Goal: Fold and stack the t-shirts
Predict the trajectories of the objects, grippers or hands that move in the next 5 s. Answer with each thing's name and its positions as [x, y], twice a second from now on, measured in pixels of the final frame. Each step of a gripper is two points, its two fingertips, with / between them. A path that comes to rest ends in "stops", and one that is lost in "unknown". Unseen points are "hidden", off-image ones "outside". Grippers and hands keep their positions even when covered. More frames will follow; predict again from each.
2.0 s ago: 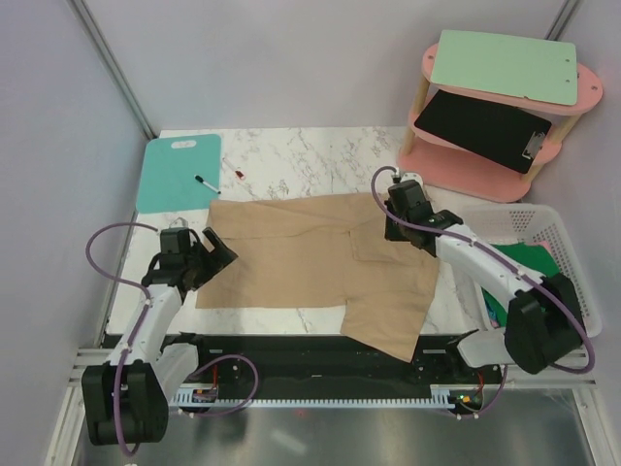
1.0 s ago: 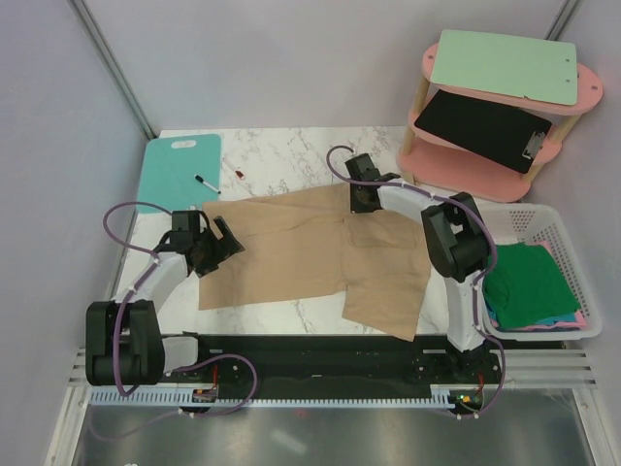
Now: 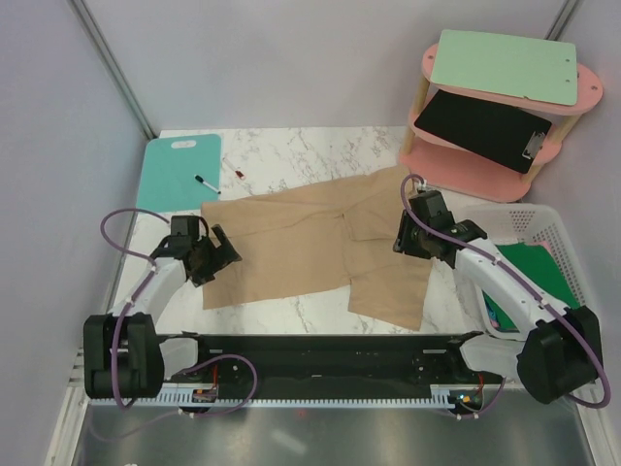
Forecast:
tan t-shirt: [328, 245] [328, 245] [328, 245] [328, 245] [326, 243] [324, 240] [322, 239] [321, 238] stops
robot's left gripper: [214, 275]/[239, 258] [219, 278]/[244, 261] [217, 276]/[243, 259] [201, 263]/[229, 245] [204, 282]/[231, 268] [204, 280]/[232, 268] [206, 293]/[235, 284] [215, 297]/[241, 292] [216, 302]/[236, 299] [227, 305]/[227, 305] [226, 288]/[226, 288]
robot's right gripper: [394, 247]/[407, 250] [399, 305]/[423, 313] [401, 314]/[426, 322] [404, 318]/[405, 318] [397, 301]/[397, 301] [389, 292]/[389, 292] [387, 265]/[387, 265] [390, 257]/[390, 257] [389, 257]/[389, 257] [391, 255]/[391, 255] [393, 240]/[393, 240]

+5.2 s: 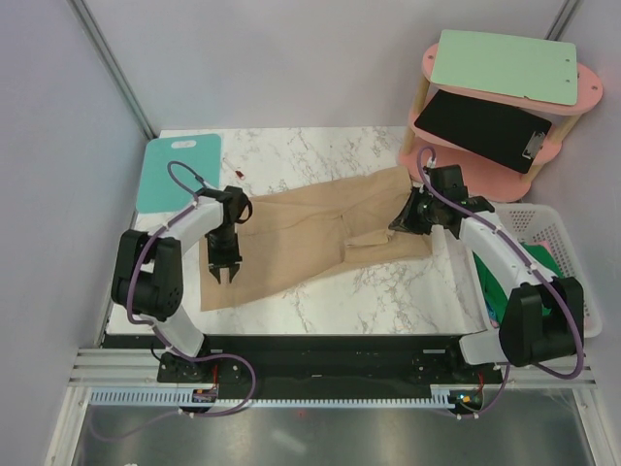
tan t-shirt: [316, 233] [316, 233] [316, 233] [315, 233] [316, 232] [318, 226] [319, 220] stops
robot's left gripper: [220, 282]/[229, 281] [196, 288]/[223, 283] [202, 297]/[226, 293] [218, 299]/[218, 299] [218, 292]/[218, 292] [222, 260]/[222, 260] [226, 248]/[226, 248] [201, 233]/[230, 231] [208, 231]/[225, 229] [224, 224]/[224, 224] [225, 240]/[225, 240]
robot's right gripper: [391, 227]/[391, 227] [395, 225]/[395, 225] [396, 224]/[396, 224] [397, 225]/[397, 225] [397, 226]/[397, 226] [398, 213]/[398, 213] [391, 187]/[391, 187] [380, 178]/[401, 192] [376, 167]/[395, 175] [384, 210]/[384, 210] [386, 213]/[386, 213]

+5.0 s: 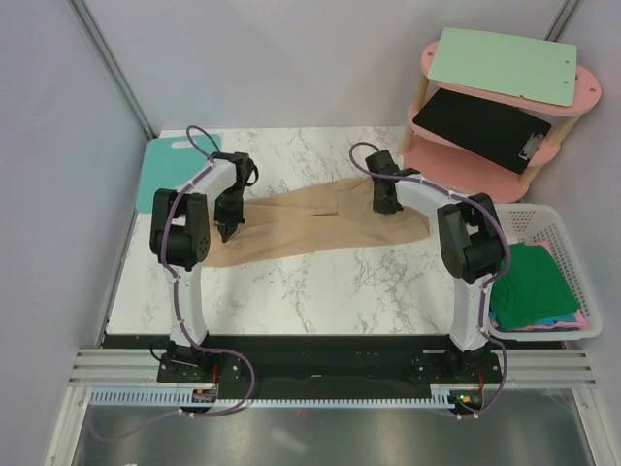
tan t-shirt: [317, 220] [314, 216] [306, 213] [300, 213] [299, 211] [297, 211] [297, 214] [304, 224] [324, 243] [331, 249] [330, 248]
robot's left gripper: [225, 241]/[225, 241] [238, 264]/[238, 264] [254, 279]/[254, 279] [246, 227]/[246, 227] [224, 231]/[224, 231] [207, 242]/[207, 242] [205, 251]/[205, 251] [193, 211]/[193, 211] [204, 212]/[204, 212] [242, 223]/[242, 223] [271, 238]/[271, 238]
robot's right gripper: [386, 212]/[386, 212] [382, 201]/[382, 201] [363, 179]/[363, 179] [356, 174]/[356, 174] [281, 209]/[281, 209] [257, 245]/[257, 245] [253, 255]/[253, 255] [278, 273]/[278, 273] [345, 302]/[345, 302] [348, 209]/[348, 209] [357, 178]/[357, 178]

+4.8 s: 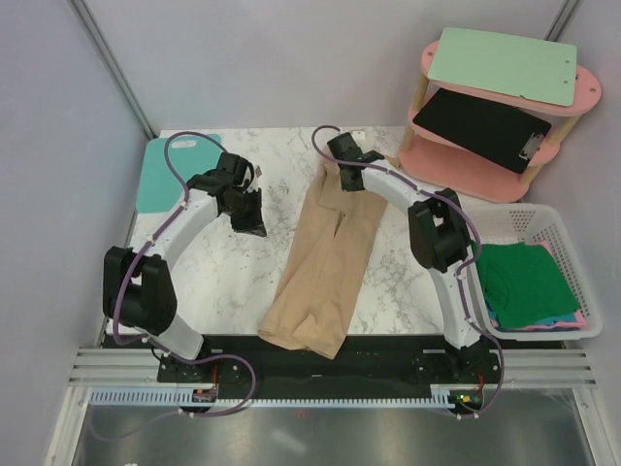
tan t-shirt: [331, 250] [327, 244] [325, 237] stops
robot's left gripper: [265, 233]/[265, 233] [273, 242]/[273, 242] [286, 245]/[286, 245] [287, 266]/[287, 266] [290, 274]/[290, 274] [296, 263]/[296, 263] [294, 256]/[294, 256] [289, 251]/[289, 251] [281, 247]/[281, 247] [279, 282]/[279, 282] [293, 310]/[293, 310]
robot's right gripper: [356, 187]/[356, 187] [347, 172]/[347, 172] [327, 157]/[327, 157] [338, 175]/[338, 175] [319, 284]/[319, 284] [311, 293]/[311, 293] [306, 308]/[306, 308] [314, 311]/[314, 311] [319, 315]/[319, 315] [315, 289]/[315, 289] [348, 285]/[348, 285]

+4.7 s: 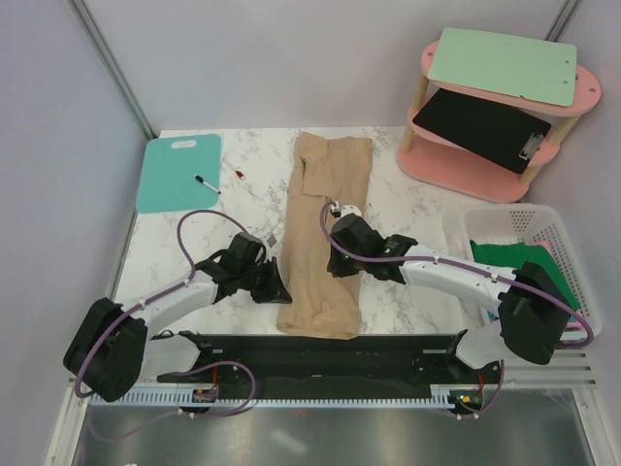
tan t-shirt: [326, 236] [325, 237] [325, 237] [325, 237] [325, 237] [325, 237] [328, 217] [330, 202] [329, 199] stops
robot's left gripper: [290, 299]/[290, 299] [292, 316]/[292, 316] [278, 309]/[298, 306] [272, 320]/[288, 317] [273, 322]/[286, 320] [281, 320]/[281, 320] [297, 284]/[297, 284] [295, 234]/[295, 234] [298, 213]/[298, 213] [279, 208]/[305, 200] [275, 245]/[298, 238]
robot's right gripper: [328, 269]/[328, 269] [351, 287]/[351, 287] [354, 301]/[374, 302] [358, 331]/[377, 334] [347, 325]/[363, 330] [351, 328]/[351, 328] [345, 295]/[345, 295] [349, 239]/[349, 239] [357, 213]/[357, 213] [358, 189]/[385, 196] [365, 238]/[390, 245]

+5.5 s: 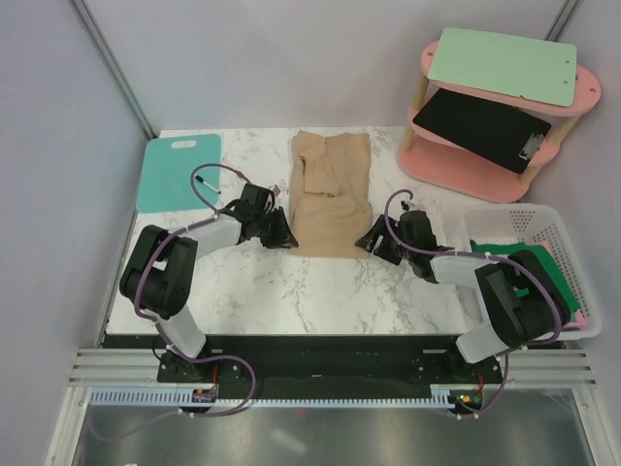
tan t-shirt: [330, 196] [328, 211] [325, 228] [325, 215] [325, 201] [322, 191] [318, 182] [316, 185] [310, 212] [305, 234] [305, 234]
robot's left gripper: [294, 245]/[297, 244] [295, 262]/[295, 262] [294, 285]/[294, 285] [295, 231]/[295, 231] [292, 188]/[292, 188] [284, 164]/[284, 164] [260, 193]/[282, 179] [300, 223]/[318, 214] [306, 241]/[306, 241] [264, 277]/[290, 268] [252, 259]/[281, 248]
robot's right gripper: [356, 245]/[373, 252] [351, 265]/[351, 265] [360, 284]/[360, 284] [350, 239]/[350, 239] [349, 192]/[349, 192] [337, 155]/[341, 156] [340, 156]/[361, 163] [354, 184]/[377, 190] [358, 194]/[382, 200] [357, 212]/[381, 215] [342, 241]/[355, 242]

